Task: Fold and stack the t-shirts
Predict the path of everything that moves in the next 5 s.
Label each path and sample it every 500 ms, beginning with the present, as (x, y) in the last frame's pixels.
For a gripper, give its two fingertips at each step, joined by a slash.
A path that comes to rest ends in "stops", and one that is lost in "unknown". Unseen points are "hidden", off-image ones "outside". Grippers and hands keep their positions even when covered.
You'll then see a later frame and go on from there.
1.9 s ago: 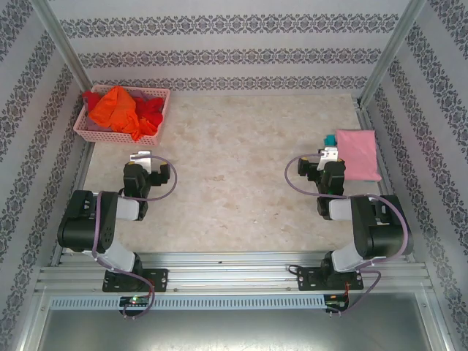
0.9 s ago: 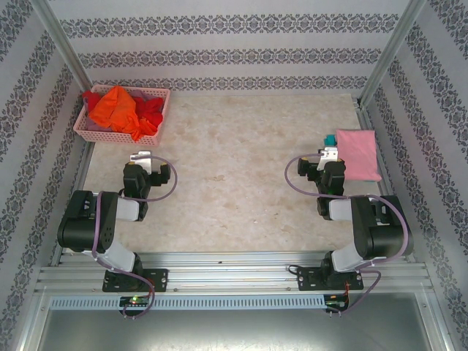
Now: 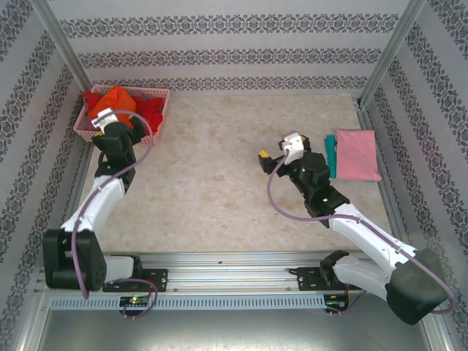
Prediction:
orange t-shirt: (117, 112) (118, 114) (120, 117) (122, 111) (118, 91) (155, 89) (184, 142) (194, 168) (190, 168) (195, 167) (202, 165)
robot's left gripper: (103, 132)/(129, 119) (95, 122)/(115, 105) (119, 125)/(125, 120) (114, 101)/(114, 101) (94, 59)/(94, 59) (155, 60)/(156, 60) (184, 135)/(189, 134) (136, 176)/(155, 158) (136, 188)/(154, 169) (148, 185)/(166, 167) (156, 186)/(169, 172)
robot's right gripper: (264, 150)/(290, 138) (229, 159)/(253, 141) (231, 157)/(255, 140) (232, 157)/(257, 140) (229, 160)/(252, 144) (226, 161)/(250, 145) (233, 156)/(257, 145) (224, 162)/(245, 158) (212, 170)/(212, 170) (217, 167)/(217, 167) (202, 204)/(207, 199)

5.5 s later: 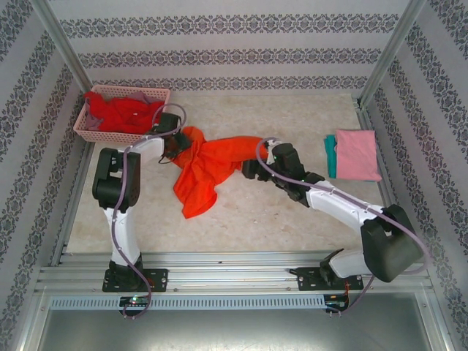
orange t-shirt: (209, 163) (210, 160) (209, 159) (209, 159) (210, 159) (217, 159) (217, 162) (215, 165) (214, 167) (215, 167) (221, 170)
robot's left gripper: (176, 150)/(185, 144) (159, 153)/(179, 142) (174, 196)/(183, 187) (180, 196)/(185, 190) (182, 190)/(182, 190) (174, 178)/(174, 178) (159, 172)/(159, 172) (159, 179)/(159, 179) stops
robot's right gripper: (244, 165)/(263, 164) (259, 164)/(277, 170) (258, 163)/(276, 170) (258, 163)/(276, 170) (268, 160)/(279, 166) (283, 145)/(283, 145) (292, 138)/(292, 138) (272, 136)/(285, 141) (288, 162)/(298, 170) (282, 163)/(283, 164) (298, 164)/(298, 164)

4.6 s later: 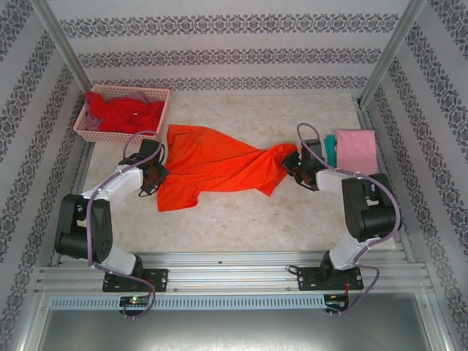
orange t-shirt: (215, 167) (223, 171) (219, 180) (219, 180) (219, 175) stops
robot's left gripper: (157, 181)/(157, 181) (157, 178)/(157, 178) (156, 187)/(156, 187) (156, 190)/(156, 190) (157, 188)/(157, 188) (150, 194)/(160, 185) (158, 199)/(163, 194) (155, 198)/(162, 191) (160, 193)/(160, 193) stops
robot's right gripper: (284, 162)/(284, 162) (301, 176)/(301, 177) (298, 189)/(307, 199) (289, 174)/(296, 180) (291, 165)/(301, 173) (287, 177)/(296, 185) (286, 178)/(295, 185) (287, 179)/(295, 186) (290, 179)/(298, 186) (290, 180)/(295, 184) (288, 181)/(293, 186)

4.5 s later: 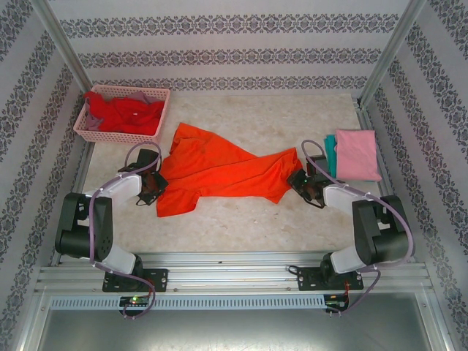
orange t-shirt: (219, 172) (219, 172) (219, 172) (219, 170) (219, 167) (246, 167) (236, 175) (233, 149) (229, 123) (227, 115) (227, 166)
robot's left gripper: (159, 192)/(159, 192) (159, 192)/(159, 192) (159, 191)/(159, 191) (158, 190)/(158, 190) (158, 184)/(158, 184) (141, 152)/(141, 152) (155, 151)/(155, 151) (166, 95)/(166, 95) (145, 34)/(145, 34) (164, 137)/(164, 137) (163, 200)/(163, 200)
robot's right gripper: (290, 180)/(295, 184) (288, 181)/(293, 186) (286, 183)/(291, 189) (290, 183)/(290, 183) (304, 171)/(304, 171) (327, 151)/(327, 151) (310, 148)/(310, 148) (306, 88)/(306, 88) (331, 13)/(331, 13) (316, 130)/(316, 130) (304, 199)/(304, 199)

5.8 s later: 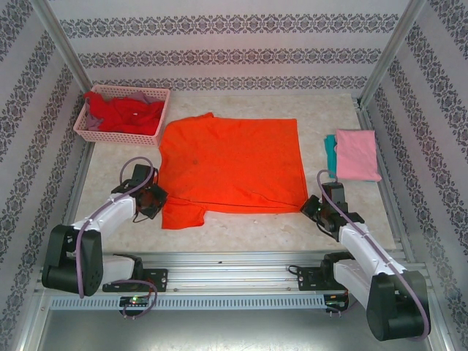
robot's left gripper: (162, 202)/(162, 202) (160, 197)/(160, 197) (153, 211)/(165, 197) (153, 217)/(162, 207) (159, 214)/(165, 207) (163, 212)/(163, 212) (161, 214)/(161, 214) (160, 215)/(160, 215) (160, 214)/(160, 214) (153, 211)/(153, 211) (155, 190)/(155, 190)
robot's right gripper: (306, 206)/(306, 206) (309, 201)/(309, 201) (302, 201)/(312, 208) (291, 202)/(303, 208) (290, 199)/(303, 205) (292, 199)/(304, 205) (299, 205)/(309, 213) (303, 209)/(310, 216) (304, 217)/(304, 217) (303, 216)/(303, 216) (302, 196)/(302, 196)

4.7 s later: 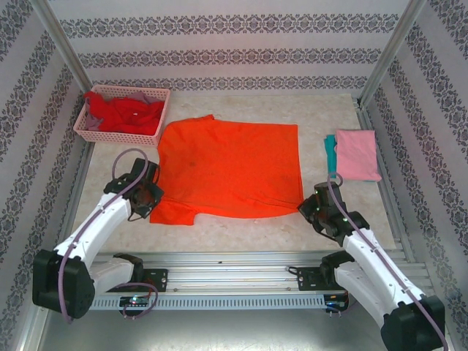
orange t-shirt: (225, 170) (227, 161) (227, 158) (227, 157) (227, 156) (227, 156) (227, 156) (227, 156) (227, 156) (225, 160) (222, 175)
robot's left gripper: (154, 202)/(154, 202) (156, 180)/(156, 180) (157, 170)/(157, 170) (160, 163)/(160, 163) (163, 155)/(163, 155) (163, 160)/(163, 160) (163, 166)/(163, 166) (156, 170)/(173, 159) (162, 177)/(173, 167) (158, 187)/(169, 175) (152, 210)/(166, 194)
robot's right gripper: (303, 208)/(303, 208) (303, 189)/(303, 189) (304, 183)/(304, 183) (303, 177)/(303, 177) (303, 173)/(303, 173) (302, 173)/(302, 173) (300, 174)/(300, 174) (294, 159)/(308, 167) (267, 173)/(280, 177) (272, 178)/(283, 184) (277, 189)/(290, 195)

